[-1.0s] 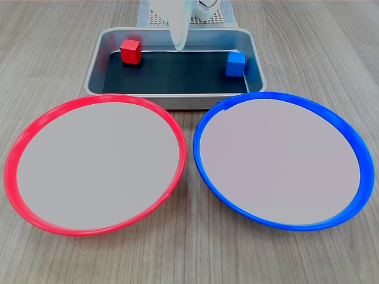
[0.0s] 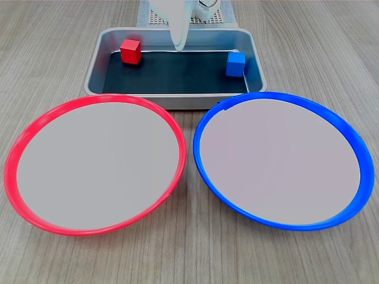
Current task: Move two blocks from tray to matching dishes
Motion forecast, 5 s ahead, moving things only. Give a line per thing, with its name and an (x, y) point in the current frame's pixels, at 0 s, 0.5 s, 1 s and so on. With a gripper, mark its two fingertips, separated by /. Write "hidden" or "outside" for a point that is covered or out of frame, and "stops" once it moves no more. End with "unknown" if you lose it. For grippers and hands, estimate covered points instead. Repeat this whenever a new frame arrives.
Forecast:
blue cube: (236, 64) (236, 64) (236, 64) (234, 64) (251, 82) (279, 140) (284, 176) stops
red cube: (131, 52) (131, 52) (131, 52) (131, 52) (131, 52) (131, 52) (131, 52) (131, 52) (131, 52) (131, 52) (160, 63)
white robot gripper: (177, 46)/(179, 50) (221, 45)/(221, 38) (237, 57)/(237, 42) (233, 69)/(234, 54) (251, 87)/(250, 74) (264, 113)/(259, 101) (189, 28)/(187, 19) (150, 31)/(139, 19) (141, 44)/(110, 35) (143, 53)/(117, 47) (163, 71)/(156, 57)

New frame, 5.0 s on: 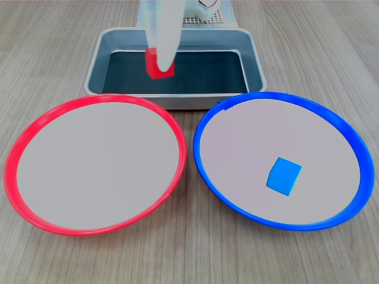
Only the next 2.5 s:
red cube: (160, 63) (95, 178) (92, 182) stops
white robot gripper: (163, 71)/(156, 57) (86, 136)/(95, 111) (182, 54)/(183, 48) (191, 42)/(192, 45) (188, 45)/(190, 50) (188, 46)/(190, 50)

